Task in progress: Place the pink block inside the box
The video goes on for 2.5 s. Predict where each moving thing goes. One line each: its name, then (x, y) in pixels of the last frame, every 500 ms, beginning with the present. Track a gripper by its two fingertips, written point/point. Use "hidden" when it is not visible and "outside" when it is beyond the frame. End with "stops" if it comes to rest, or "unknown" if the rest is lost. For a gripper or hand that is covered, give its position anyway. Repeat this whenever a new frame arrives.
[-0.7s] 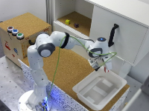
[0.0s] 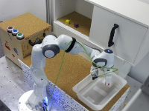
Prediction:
pinkish-red block: (107, 83) (104, 87) stops
gripper: (108, 81)/(108, 79) (105, 86)/(106, 83) (104, 87)/(105, 84) (105, 83)/(106, 76) (105, 72)/(104, 65) (98, 63)/(94, 57)

